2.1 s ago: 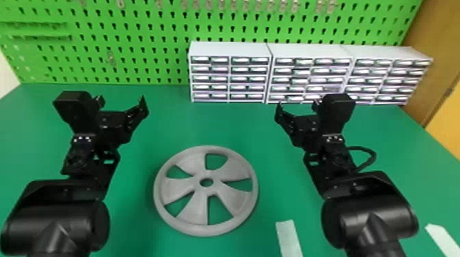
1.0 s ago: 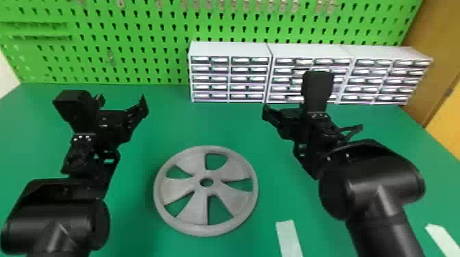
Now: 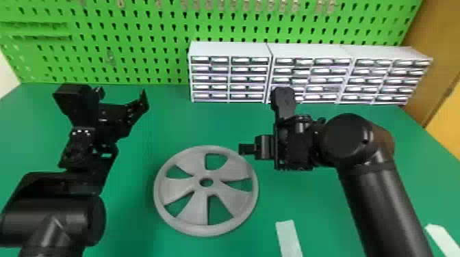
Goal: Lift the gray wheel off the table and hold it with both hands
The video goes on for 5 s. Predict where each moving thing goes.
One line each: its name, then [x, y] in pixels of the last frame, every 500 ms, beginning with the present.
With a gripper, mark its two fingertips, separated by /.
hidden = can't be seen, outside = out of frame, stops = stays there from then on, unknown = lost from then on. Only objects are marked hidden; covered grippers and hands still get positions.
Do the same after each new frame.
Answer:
gray five-spoke wheel: [206, 189] [206, 189] [206, 189] [206, 189] [206, 189] [206, 191] [207, 196] [206, 193] [203, 172] [199, 140] [198, 120]
robot's left gripper: [107, 87]/[145, 89] [104, 87]/[141, 90] [92, 96]/[130, 98] [96, 93]/[133, 94] [98, 91]/[135, 93] [98, 90]/[136, 93] [98, 90]/[135, 92] [97, 89]/[135, 91] [101, 89]/[138, 90] [106, 87]/[143, 88] [110, 80]/[148, 82]
robot's right gripper: [243, 148]/[271, 149] [239, 164]/[267, 165] [237, 171]/[265, 170] [237, 178]/[264, 175] [238, 181]/[264, 179] [246, 182]/[259, 181] [252, 183]/[256, 182] [253, 182]/[257, 182] [250, 161]/[254, 161] [246, 129]/[250, 129] [247, 111]/[251, 111]

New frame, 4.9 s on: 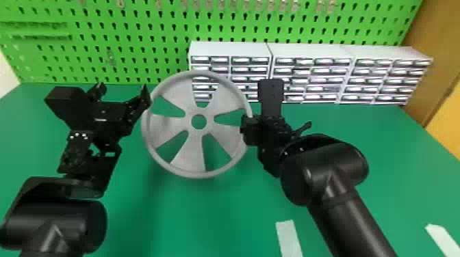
gray five-spoke wheel: [198, 123] [199, 107] [197, 94] [196, 86] [199, 82] [199, 74] [198, 64] [190, 62] [184, 62] stops
robot's left gripper: [109, 82]/[146, 84] [111, 79]/[149, 81] [116, 80]/[154, 82] [125, 86]/[162, 87] [125, 91]/[164, 87] [125, 102]/[164, 94] [119, 115]/[156, 104] [114, 109]/[151, 98] [114, 106]/[149, 96] [120, 103]/[152, 93] [131, 98]/[150, 93]
robot's right gripper: [246, 115]/[250, 114] [249, 99]/[253, 99] [249, 85]/[254, 84] [250, 76]/[255, 76] [254, 74]/[259, 74] [255, 65]/[260, 64] [256, 55]/[261, 54] [252, 51]/[257, 50] [246, 51]/[252, 50] stops

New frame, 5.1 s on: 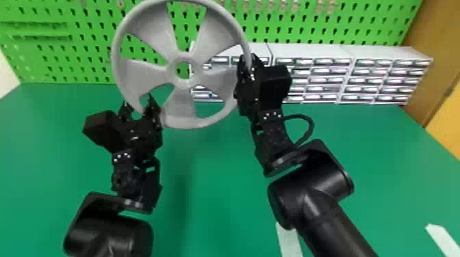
gray five-spoke wheel: [183, 62] [184, 61] [185, 60] [188, 62] [189, 64] [189, 65] [189, 67] [190, 69] stops
robot's left gripper: [133, 98]/[150, 93] [138, 97]/[144, 95] [135, 94]/[142, 92] [133, 91]/[140, 89] [133, 88]/[140, 87] [133, 88]/[140, 86] [133, 88]/[140, 86] [132, 91]/[139, 90] [131, 93]/[138, 92] stops
robot's right gripper: [244, 52]/[250, 52] [246, 52]/[252, 51] [248, 52]/[253, 51] [252, 60]/[257, 59] [250, 66]/[256, 65] [250, 67]/[256, 66] [250, 68]/[255, 67] [250, 71]/[255, 70] [250, 75]/[255, 74] stops

